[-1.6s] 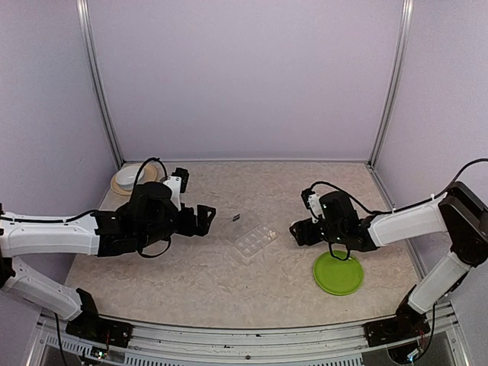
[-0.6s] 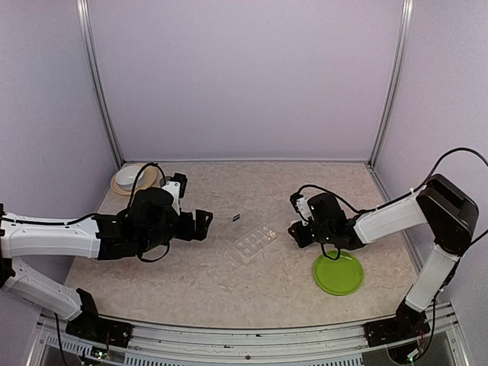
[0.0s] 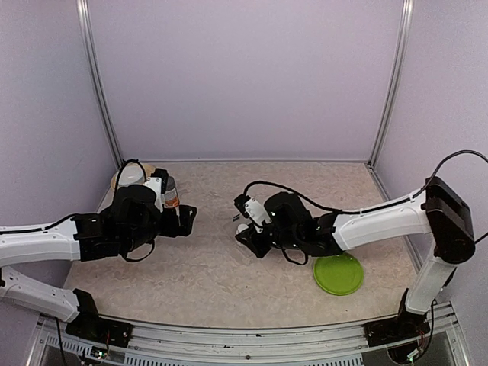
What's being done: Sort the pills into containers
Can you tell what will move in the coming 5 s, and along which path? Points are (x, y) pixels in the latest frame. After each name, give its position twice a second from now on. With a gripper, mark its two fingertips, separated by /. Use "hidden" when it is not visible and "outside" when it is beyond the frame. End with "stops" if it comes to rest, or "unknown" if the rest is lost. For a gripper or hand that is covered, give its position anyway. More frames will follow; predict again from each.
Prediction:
small white pill bottle: (242, 234) (231, 251) (223, 261) (223, 261) (223, 261) (223, 261) (223, 261) (223, 261) (223, 261) (223, 261) (232, 257)
white bottle cap: (242, 228) (231, 245) (223, 255) (223, 255) (223, 255) (223, 255) hidden hidden hidden hidden hidden
robot's left gripper: (164, 208)/(195, 210) (157, 215)/(188, 217) (158, 216)/(189, 220) (160, 217)/(191, 221) (166, 218)/(196, 222) (168, 219)/(199, 223) (193, 235)/(220, 249) (208, 243)/(231, 258) (211, 246)/(230, 258) (218, 251)/(226, 256) (226, 243)/(233, 248)
robot's right gripper: (238, 238)/(245, 231) (221, 261)/(227, 253) (216, 270)/(230, 252) (244, 254)/(269, 235) (279, 249)/(305, 234) (272, 237)/(298, 224) (267, 227)/(292, 214) (288, 226)/(315, 214) (293, 223)/(321, 211) (292, 224)/(320, 212) (283, 234)/(304, 219)

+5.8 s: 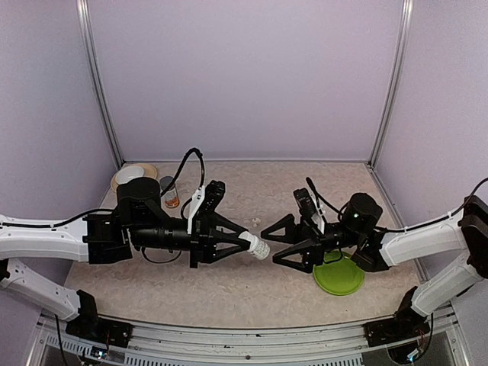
small white pill bottle: (256, 246) (258, 244) (260, 242) (262, 228) (260, 230) (248, 230) (245, 230) (250, 221) (254, 221) (258, 223) (258, 225)
white bottle cap: (246, 239) (248, 238) (249, 237) (252, 222) (250, 223) (238, 224) (237, 224) (243, 214) (246, 213) (249, 215) (250, 218)
robot's left gripper: (247, 234)/(248, 243) (252, 233)/(253, 243) (252, 231)/(253, 242) (250, 219)/(256, 224) (237, 204)/(257, 217) (247, 200)/(263, 218) (252, 203)/(265, 220) (248, 208)/(260, 223) (245, 206)/(257, 220) (240, 201)/(251, 213) (244, 207)/(251, 215)
robot's right gripper: (274, 260)/(262, 236) (265, 261)/(252, 241) (258, 254)/(252, 245) (255, 239)/(255, 229) (255, 238)/(256, 227) (245, 242)/(245, 232) (239, 236)/(241, 227) (245, 229)/(248, 221) (253, 222)/(257, 214) (251, 231)/(253, 222) (250, 234)/(252, 225)

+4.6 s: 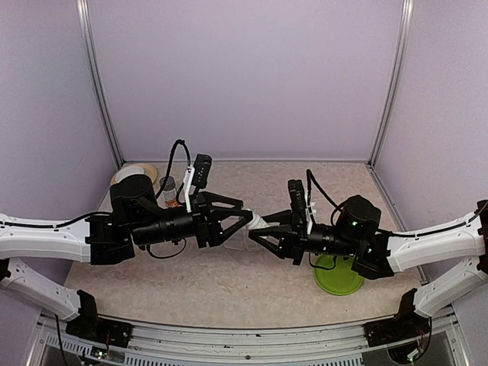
small white pill bottle: (258, 224) (259, 224) (259, 222) (259, 222) (260, 224) (261, 226) (269, 225) (272, 228) stops
white bottle cap: (249, 216) (250, 217) (249, 213) (249, 213) (249, 212) (246, 208) (226, 204) hidden hidden hidden hidden
robot's left gripper: (242, 204)/(251, 215) (245, 208)/(251, 215) (247, 210)/(252, 217) (246, 209)/(252, 217) (247, 211)/(250, 215) (242, 207)/(246, 210) (223, 203)/(229, 205) (199, 215)/(206, 216) (187, 237)/(194, 239) (187, 246)/(196, 248) (179, 239)/(203, 243)
robot's right gripper: (251, 233)/(253, 224) (250, 234)/(252, 224) (252, 231)/(254, 221) (252, 232)/(254, 222) (252, 231)/(254, 222) (256, 235)/(259, 225) (266, 231)/(270, 222) (267, 234)/(272, 226) (266, 236)/(270, 228) (267, 237)/(271, 230) (270, 235)/(274, 228)

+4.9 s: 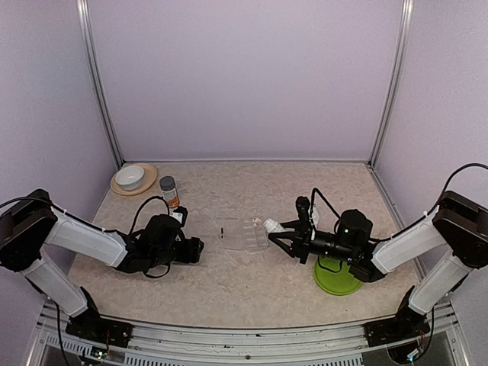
small white pill bottle: (275, 229) (273, 236) (269, 238) (271, 239) (272, 240) stops
robot's left gripper: (180, 241)/(202, 245) (180, 223)/(208, 227) (178, 227)/(204, 232) stops
robot's right gripper: (270, 235)/(274, 228) (268, 242)/(272, 236) (265, 244)/(270, 239) (267, 243)/(272, 238) (269, 247)/(273, 242) stops

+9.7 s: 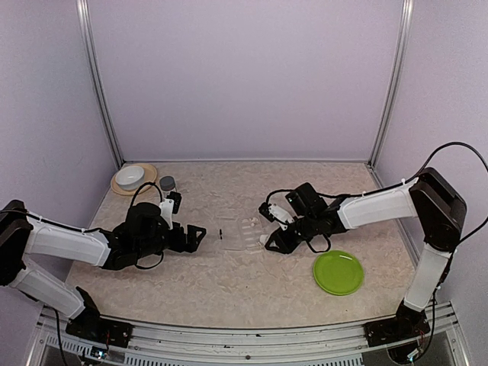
small white pill bottle: (270, 240) (270, 240) (270, 240) (271, 237) (276, 229) (293, 213) (308, 200) (305, 205) (304, 208) (303, 211) (295, 212)
robot's left gripper: (179, 225)/(204, 231) (179, 225)/(204, 231) (179, 225)/(204, 231) (179, 225)/(204, 231) (180, 226)/(205, 231) (180, 226)/(205, 231) (182, 233)/(207, 239) (183, 238)/(205, 243) (186, 244)/(200, 248) (189, 245)/(197, 247) (195, 235)/(202, 237)
robot's right gripper: (267, 247)/(272, 242) (268, 248)/(274, 243) (269, 247)/(274, 242) (268, 246)/(273, 240) (270, 237)/(274, 230) (282, 217)/(285, 209) (299, 207)/(303, 197) (296, 212)/(300, 202) (297, 217)/(300, 207) (295, 218)/(298, 208) (287, 220)/(289, 209)

